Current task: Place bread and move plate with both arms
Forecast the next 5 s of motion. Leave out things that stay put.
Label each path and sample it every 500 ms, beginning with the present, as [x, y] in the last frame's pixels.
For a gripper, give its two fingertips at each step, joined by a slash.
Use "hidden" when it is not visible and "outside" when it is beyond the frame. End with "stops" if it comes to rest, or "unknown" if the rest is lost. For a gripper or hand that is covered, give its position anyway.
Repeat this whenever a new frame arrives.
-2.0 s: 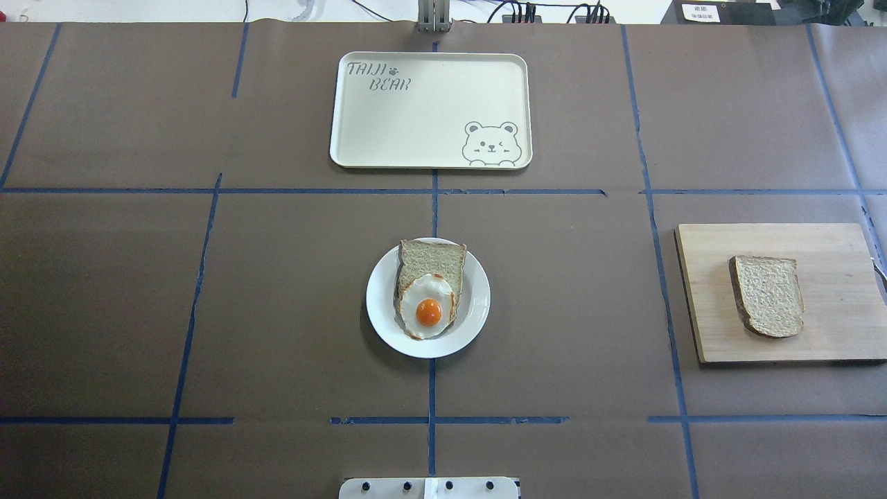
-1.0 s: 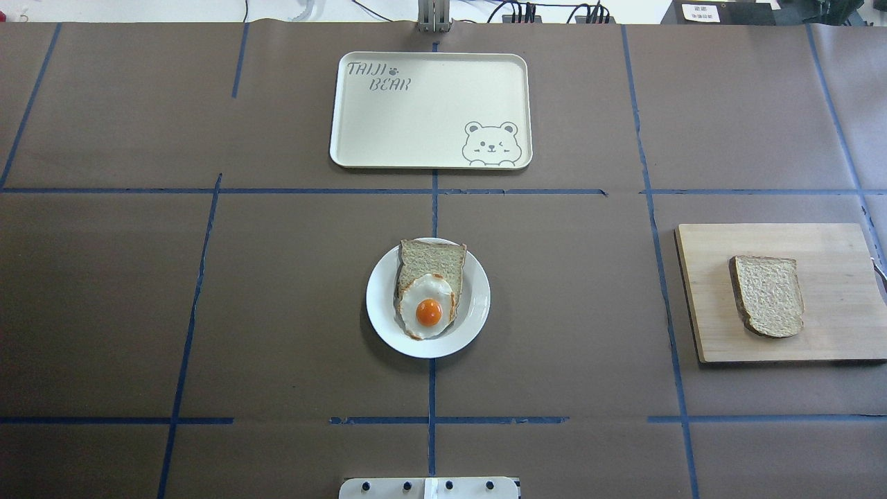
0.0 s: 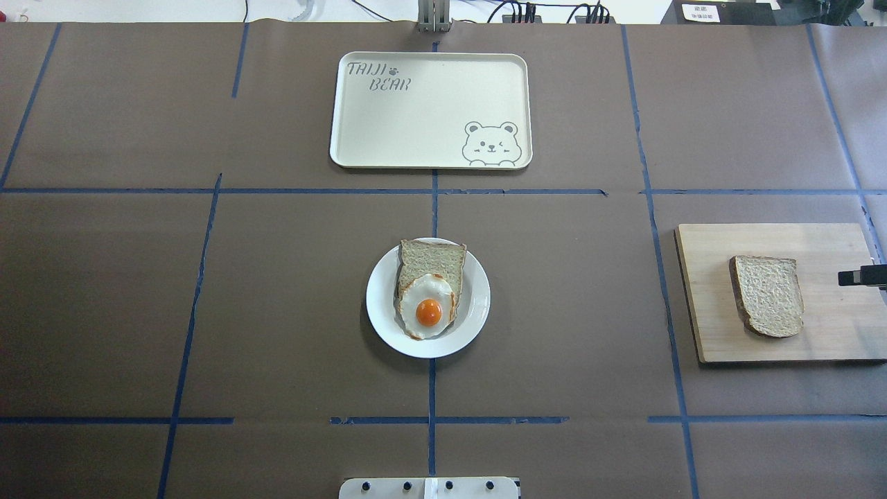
bread slice: [768, 295] [768, 295] [768, 295] [768, 295] [765, 296] [757, 297] [750, 296] [701, 268] [625, 256] [536, 252] [447, 247]
robot's right gripper: [841, 279]/[879, 283] [796, 295]/[833, 296] [776, 297]/[810, 296] [775, 297]/[802, 296] [777, 298]/[798, 298] [786, 298]/[787, 298] [782, 299]/[782, 299] [746, 276]/[747, 276] [655, 218]/[656, 218] [542, 194]/[542, 194] [464, 238]/[465, 238]

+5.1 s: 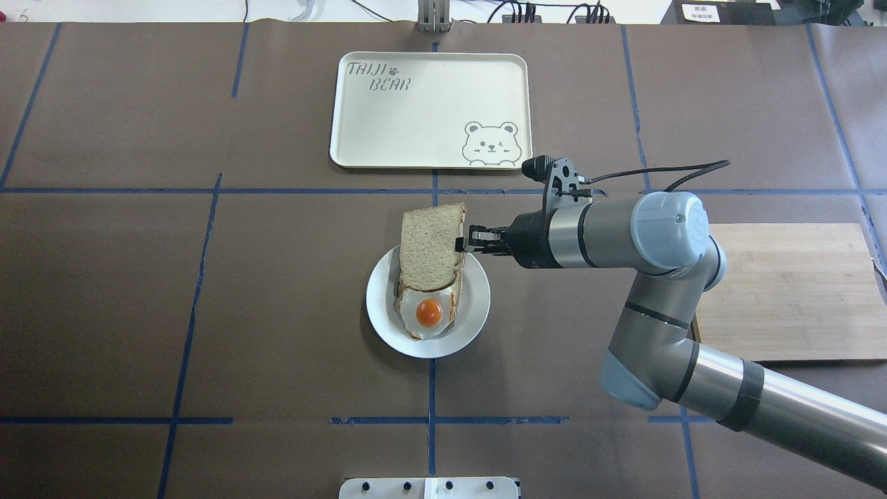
bread slice: [432, 247] [431, 260] [430, 274] [428, 287] stops
robot's left gripper: outside outside outside outside outside outside outside outside outside outside [0, 185]/[29, 188]
robot's right gripper: [456, 246]/[457, 246] [435, 282]/[436, 282] [447, 286]/[448, 286] [457, 286]/[458, 287] [458, 282]/[473, 284] [512, 232]/[559, 237] [641, 204]/[689, 199] [820, 223]/[864, 206] outside outside outside

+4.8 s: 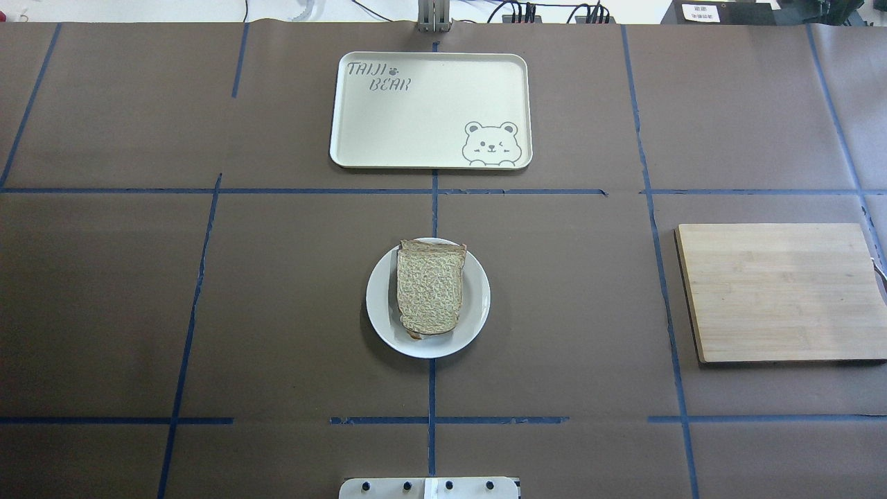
bread slice: [430, 290] [430, 290] [430, 290] [430, 290] [430, 290] [431, 290] [433, 289] [437, 282] [442, 269] [438, 205] [432, 135]
white round plate: [428, 298] [428, 298] [428, 298] [428, 298] [428, 298] [430, 297] [432, 297] [435, 291] [441, 281] [439, 218] [434, 150]
bread slice: [430, 283] [430, 283] [430, 283] [430, 283] [430, 283] [431, 283] [433, 282] [436, 276] [441, 265] [437, 204] [430, 136]
fried egg: [427, 306] [427, 306] [427, 306] [427, 306] [427, 306] [428, 306] [430, 306] [434, 300] [441, 290] [440, 227] [437, 156]
robot's left gripper: outside [104, 212]/[137, 213] [241, 247]/[274, 237] [340, 298]/[372, 285] [363, 309]/[388, 297] [376, 309]/[394, 297] [379, 306]/[390, 298] [387, 303]/[388, 301] [392, 292]/[393, 290] [401, 244]/[402, 242] [394, 168]/[394, 166]

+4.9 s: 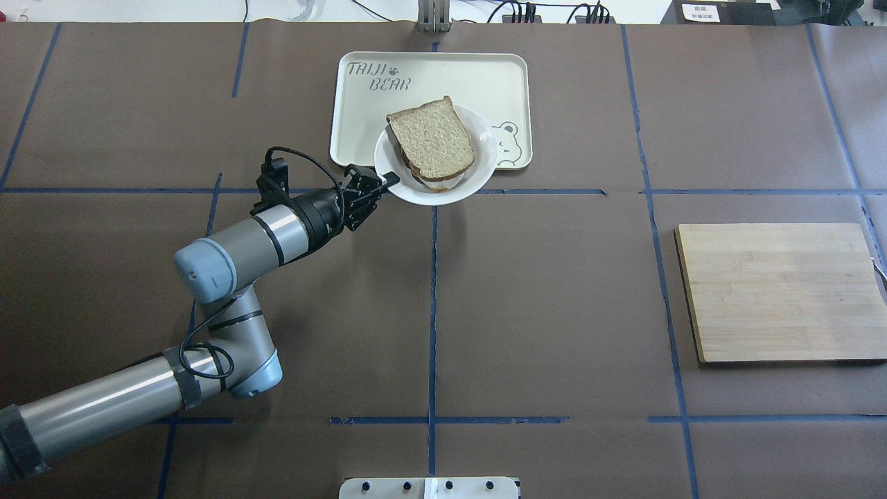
bread slice: [432, 139] [427, 106] [425, 86] [428, 93] stops
white round plate: [435, 154] [429, 120] [427, 99] [431, 105] stops
bread slice: [431, 140] [425, 109] [422, 90] [425, 96] stops
fried egg: [438, 161] [434, 126] [432, 103] [435, 110] stops
robot's left gripper: [396, 177]/[396, 175] [386, 128]/[387, 127] [399, 123]/[402, 115] [401, 140]/[418, 104] [355, 148]/[382, 113] [236, 153]/[280, 138] [94, 149]/[148, 167] outside outside outside outside

